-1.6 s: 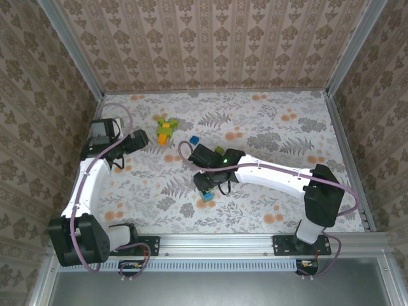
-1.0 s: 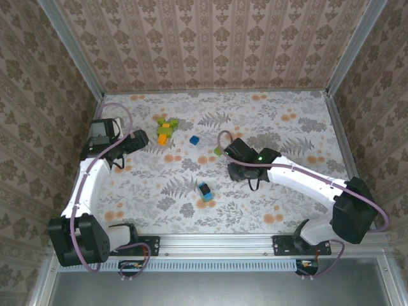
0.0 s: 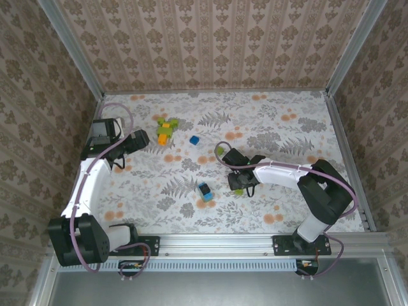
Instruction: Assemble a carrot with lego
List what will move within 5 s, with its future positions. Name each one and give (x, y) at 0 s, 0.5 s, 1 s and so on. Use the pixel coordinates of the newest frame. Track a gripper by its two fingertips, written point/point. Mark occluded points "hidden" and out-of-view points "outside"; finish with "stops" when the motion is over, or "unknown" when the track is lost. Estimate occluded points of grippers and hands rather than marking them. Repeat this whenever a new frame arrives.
robot's right gripper: (235, 183)/(246, 181) (233, 185)/(245, 183) (233, 183)/(245, 182) (229, 171)/(242, 168) (234, 181)/(246, 178) (229, 184)/(240, 181) (225, 182)/(236, 179) (226, 182)/(236, 179) (227, 183)/(238, 180) (231, 182)/(237, 180) (232, 181)/(236, 181)

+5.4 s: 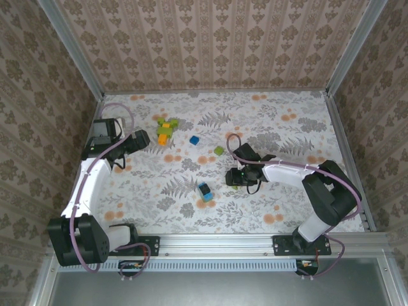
robot's right gripper: (229, 181)/(239, 181) (234, 180)/(242, 180) (238, 178)/(243, 178) (232, 173)/(235, 174) (232, 176)/(237, 178) (235, 176)/(244, 178) (224, 173)/(237, 173) (227, 176)/(241, 175) (228, 179)/(240, 178) (229, 179)/(238, 179) (231, 177)/(238, 177)

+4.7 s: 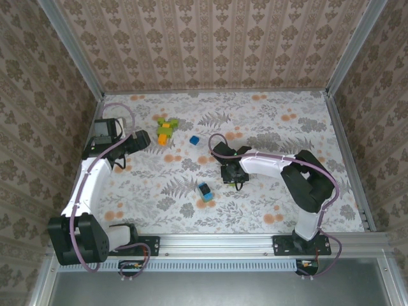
long lime green lego brick: (232, 178) hidden hidden hidden (207, 189) (207, 189) (206, 190) (205, 190) (205, 191) hidden hidden
robot's right gripper: (230, 179)/(237, 179) (230, 174)/(236, 173) (209, 181)/(215, 178) (205, 187)/(212, 184) (204, 187)/(211, 184) (204, 189)/(210, 186) (202, 190)/(208, 186) (202, 190)/(208, 187) (202, 191)/(207, 188) (201, 194)/(205, 187) (205, 198)/(206, 187)

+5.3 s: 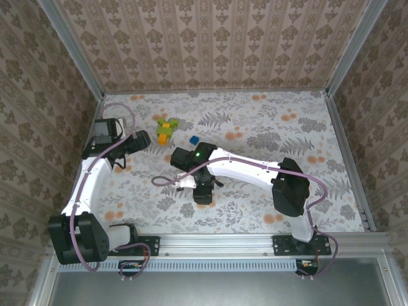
robot's left gripper: (125, 147)/(145, 139) (126, 145)/(147, 137) (132, 138)/(150, 133) (133, 139)/(151, 133) (132, 139)/(150, 133) (133, 139)/(151, 133) (161, 137)/(176, 139) (192, 161)/(203, 178) (200, 172)/(208, 193) (204, 181)/(208, 201) (206, 186)/(208, 203)
robot's right gripper: (204, 200)/(205, 186) (206, 167)/(214, 148) (220, 156)/(231, 145) (213, 150)/(222, 141) (216, 153)/(223, 147) (217, 155)/(223, 150) (221, 153)/(225, 150) (230, 166)/(236, 164) (232, 172)/(238, 170) (230, 175)/(236, 173) (228, 176)/(234, 174)

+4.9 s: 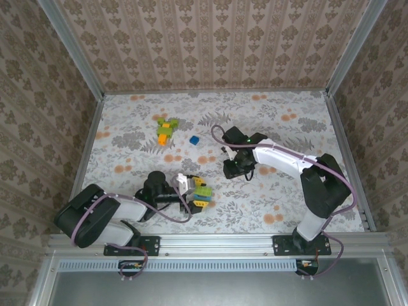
robot's left gripper: (206, 185)/(208, 203) (207, 189)/(208, 201) (207, 187)/(209, 202) (207, 188)/(209, 203) (208, 190)/(209, 202) (209, 192)/(209, 202) (209, 193)/(209, 200) (211, 191)/(212, 198) stops
robot's right gripper: (229, 176)/(235, 174) (226, 175)/(232, 172) (224, 180)/(231, 179) (222, 182)/(229, 180) (224, 184)/(230, 183) (222, 187)/(229, 185) (215, 188)/(222, 187) stops

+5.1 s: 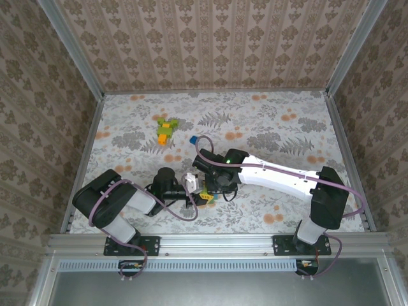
robot's left gripper: (212, 189)/(212, 196) (212, 189)/(213, 196) (212, 189)/(213, 196) (213, 188)/(214, 195) (213, 187)/(214, 194) (213, 187)/(214, 194) (213, 187)/(214, 194) (213, 187)/(214, 194) (213, 186)/(214, 194) (212, 187)/(214, 197) (207, 184)/(212, 205)
robot's right gripper: (214, 190)/(221, 189) (215, 190)/(222, 189) (216, 189)/(223, 189) (213, 189)/(225, 188) (212, 187)/(226, 186) (218, 182)/(232, 183) (219, 183)/(232, 184) (219, 184)/(232, 184) (219, 181)/(232, 181) (224, 180)/(238, 179) (231, 191)/(244, 190)

